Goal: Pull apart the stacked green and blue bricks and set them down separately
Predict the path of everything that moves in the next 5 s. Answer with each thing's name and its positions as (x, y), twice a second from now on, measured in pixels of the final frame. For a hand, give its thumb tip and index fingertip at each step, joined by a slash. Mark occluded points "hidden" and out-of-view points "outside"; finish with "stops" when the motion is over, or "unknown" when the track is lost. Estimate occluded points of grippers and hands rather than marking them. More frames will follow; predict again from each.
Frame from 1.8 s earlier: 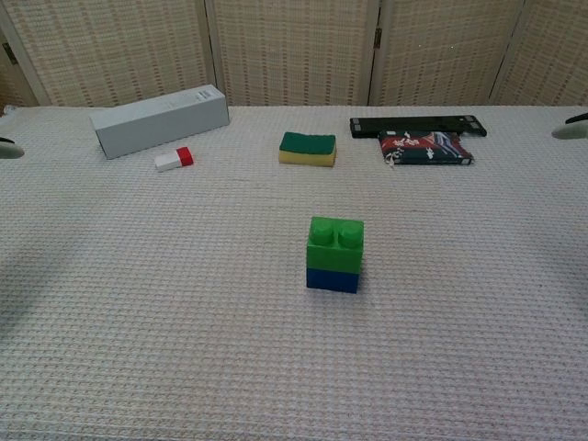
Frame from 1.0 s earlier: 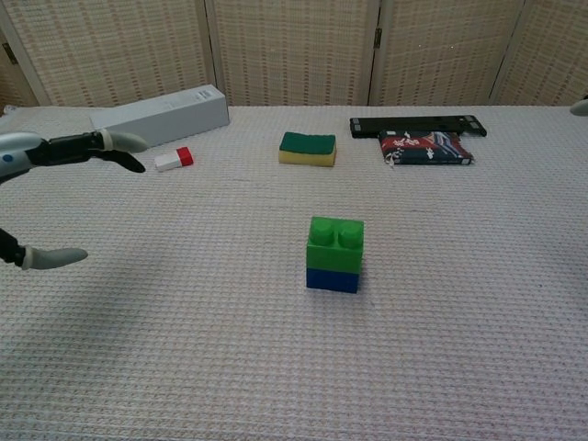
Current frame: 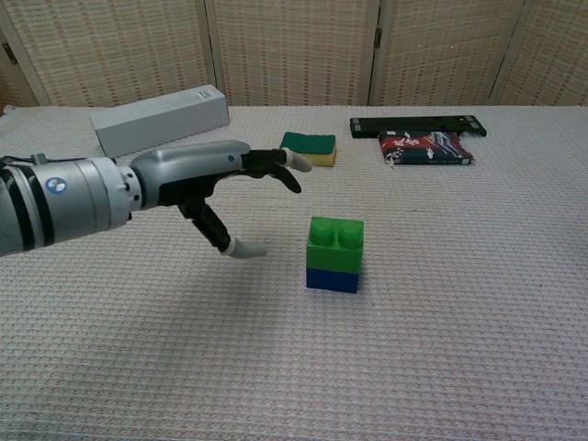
green brick: (335, 245) (335, 245) (335, 246) (338, 246) (341, 242) (340, 227) (329, 185) (311, 128) (306, 107) stops
blue brick: (334, 267) (334, 267) (334, 268) (335, 269) (337, 265) (337, 250) (331, 212) (317, 160) (313, 141) stops
left robot hand: (267, 251)/(311, 168) (300, 261)/(337, 184) (308, 266)/(342, 198) (315, 266)/(346, 207) (318, 257)/(344, 207) (317, 241)/(336, 198) (307, 202)/(322, 158) (289, 147)/(299, 102) (284, 127)/(292, 82) stops
right robot hand: outside outside outside outside outside outside outside (565, 223)/(526, 122) (495, 216)/(460, 150) (430, 188)/(398, 145) (387, 168)/(356, 129)

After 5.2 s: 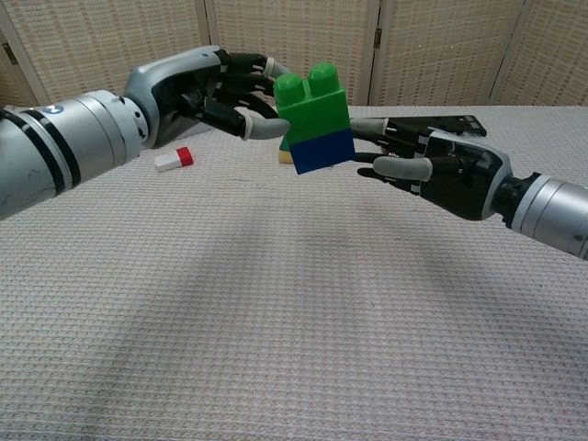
green brick: (311, 106) (317, 107) (322, 112) (331, 119) (333, 115) (332, 113) (333, 95) (296, 95) (251, 149) (221, 189) (217, 212)
blue brick: (320, 141) (325, 143) (331, 148) (335, 155) (335, 152) (333, 150) (336, 157) (357, 162) (419, 166) (460, 191) (479, 213)
left robot hand: (289, 126)/(298, 82) (295, 128)/(303, 83) (299, 132)/(308, 87) (307, 138)/(317, 93) (309, 132)/(317, 88) (308, 129)/(315, 86) (308, 111)/(313, 70) (272, 110)/(280, 67) (230, 162)/(243, 121) (202, 202)/(215, 161) (198, 225)/(211, 184)
right robot hand: (373, 165)/(342, 125) (349, 166)/(326, 129) (336, 163)/(323, 130) (327, 168)/(329, 136) (326, 168)/(330, 135) (322, 165)/(328, 132) (328, 175)/(332, 140) (353, 187)/(351, 139) (418, 195)/(413, 139) (460, 218)/(449, 162) (480, 240)/(464, 184)

